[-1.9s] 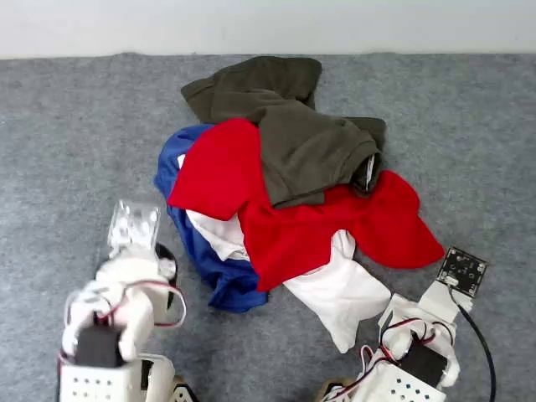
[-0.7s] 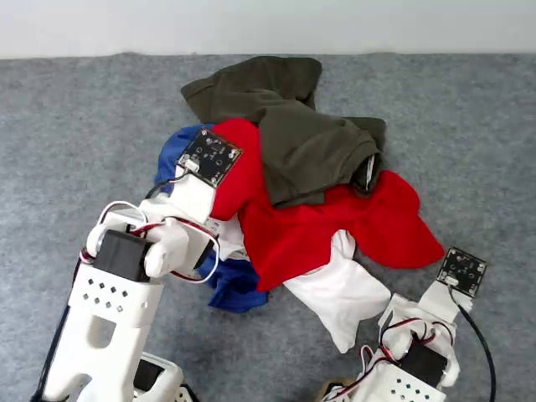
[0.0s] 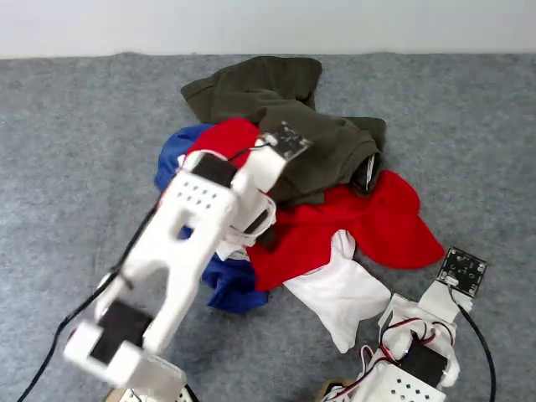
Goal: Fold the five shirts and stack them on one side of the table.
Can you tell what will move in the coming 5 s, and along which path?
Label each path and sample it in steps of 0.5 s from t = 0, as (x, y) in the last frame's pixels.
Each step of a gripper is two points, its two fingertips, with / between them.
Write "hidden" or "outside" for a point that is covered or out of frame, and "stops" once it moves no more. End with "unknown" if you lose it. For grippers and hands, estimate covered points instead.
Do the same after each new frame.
red shirt: (295, 211) (295, 213) (265, 209) (217, 210) (113, 234) (78, 249) (70, 259) (61, 269) (54, 276) stops
white shirt: (286, 247) (286, 247) (269, 247) (255, 246) stops
left gripper: (245, 230)/(273, 245) (250, 241)/(261, 250) (180, 198)/(189, 203) (124, 163)/(131, 166) outside outside outside outside (99, 218)/(136, 224) (224, 251)/(254, 271) (225, 266)/(253, 293)

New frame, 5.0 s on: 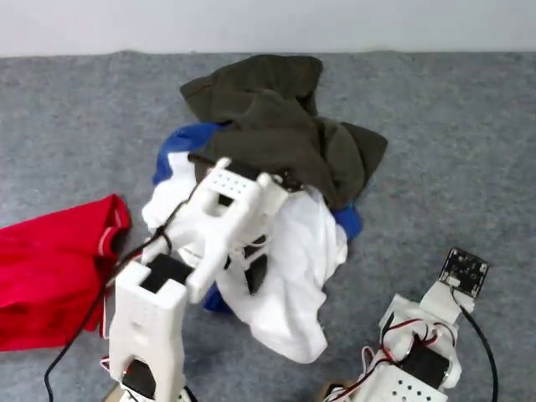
white shirt: (254, 243) (230, 219) (142, 203) (49, 226) (37, 238) (36, 249) (36, 260) (40, 268) stops
royal blue shirt: (239, 214) (222, 201) (150, 190) (79, 215) (66, 228) stops
dark olive shirt: (283, 131) (282, 129) (274, 131) (268, 134) (268, 134) (268, 134) (268, 134) (268, 134) (268, 134) (246, 128) (219, 120)
left gripper: (225, 266)/(253, 293) (189, 226)/(197, 231) (66, 199)/(73, 202) outside outside outside (38, 149)/(79, 144) (96, 139)/(136, 142) (156, 161)/(186, 169) (136, 135)/(157, 142) (99, 95)/(111, 100)

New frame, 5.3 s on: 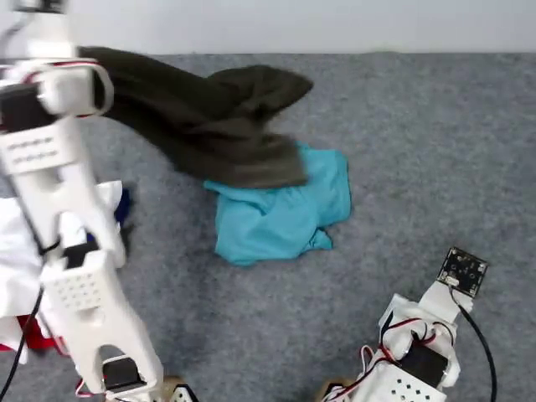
dark olive shirt: (203, 116) (66, 181) (50, 218) stops
left gripper: (77, 71)/(84, 75) outside outside outside outside outside (124, 174)/(133, 177) (147, 187)/(156, 190) (147, 190)/(156, 193) (151, 206)/(160, 209) (152, 209)/(161, 213)
right gripper: (416, 312)/(425, 315) (416, 312)/(425, 315) (416, 312)/(425, 315) (416, 312)/(425, 315) (416, 312)/(425, 315) (416, 312)/(425, 315) (399, 291)/(408, 293) (362, 248)/(372, 249) (348, 240)/(359, 240) (341, 232)/(352, 227) (324, 237)/(340, 228)

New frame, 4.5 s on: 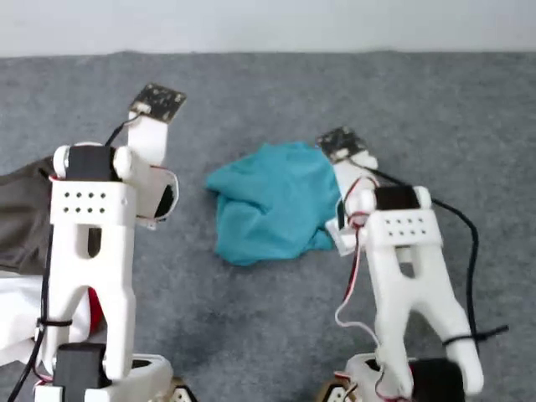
turquoise shirt: (279, 202) (279, 202) (279, 202) (276, 197) (275, 197) (281, 209) (286, 221) (294, 237) (296, 241) stops
left gripper: (151, 207)/(160, 210) (152, 209)/(161, 213) (152, 210)/(162, 214) (152, 210)/(162, 214) (149, 209)/(159, 212) (143, 205)/(152, 208) (137, 201)/(146, 204) (179, 184)/(192, 188) (257, 179)/(275, 189) (281, 189)/(294, 196) (299, 196)/(306, 200)
right gripper: (340, 231)/(352, 226) (322, 237)/(339, 229) (317, 235)/(332, 227) (322, 206)/(329, 202) (332, 189)/(338, 186) (343, 210)/(349, 207) (354, 232)/(360, 227) (386, 279)/(392, 276) (394, 293)/(399, 290) stops

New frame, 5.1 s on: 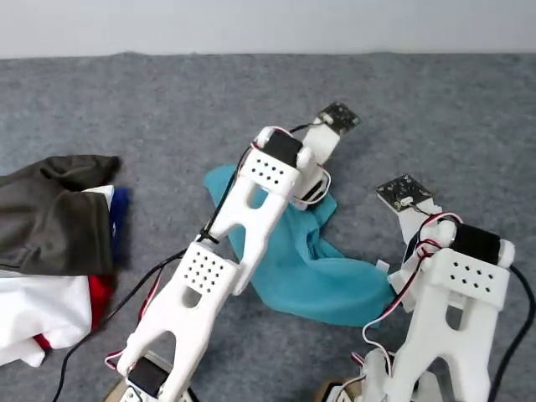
turquoise shirt: (296, 241) (301, 217) (301, 190) (291, 207) (294, 219) stops
left gripper: (301, 197)/(307, 201) (273, 157)/(280, 161) (232, 136)/(239, 139) (207, 178)/(218, 183) (199, 202)/(218, 210) (217, 196)/(238, 208) (235, 187)/(256, 198) (245, 179)/(254, 184) (225, 164)/(239, 172) (230, 187)/(249, 198) (238, 186)/(245, 191)
right gripper: (394, 293)/(399, 290) (401, 274)/(407, 271) (423, 221)/(429, 218) (439, 196)/(446, 193) (433, 223)/(440, 220) (426, 245)/(432, 242) (421, 259)/(427, 255) stops

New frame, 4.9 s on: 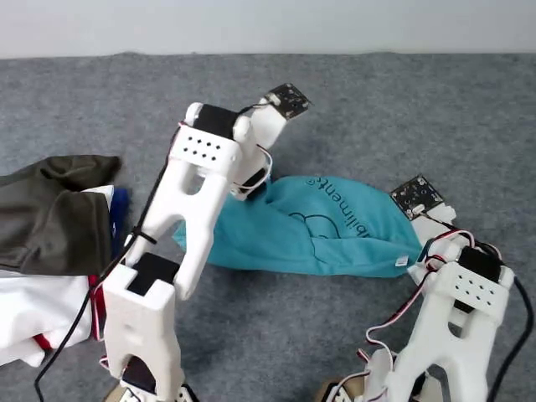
turquoise shirt: (297, 223) (289, 213) (288, 215) (287, 217) (286, 219) (261, 164) (232, 156) (233, 181) (242, 210) (251, 221) (261, 205)
left gripper: (244, 193)/(251, 198) (215, 161)/(222, 165) (192, 186)/(198, 190) (168, 212)/(174, 216) (144, 237)/(151, 241) (53, 101)/(64, 104) (7, 62)/(15, 65) (30, 66)/(39, 71) (68, 76)/(79, 82) (107, 68)/(119, 75) (147, 33)/(157, 39)
right gripper: (421, 259)/(427, 255) (421, 259)/(427, 255) (427, 247)/(433, 243) (432, 235)/(439, 231) (438, 223)/(445, 219) (488, 133)/(496, 129) (515, 101)/(526, 96) (501, 127)/(511, 123) (477, 165)/(486, 160) (453, 168)/(461, 163) (426, 120)/(434, 113)

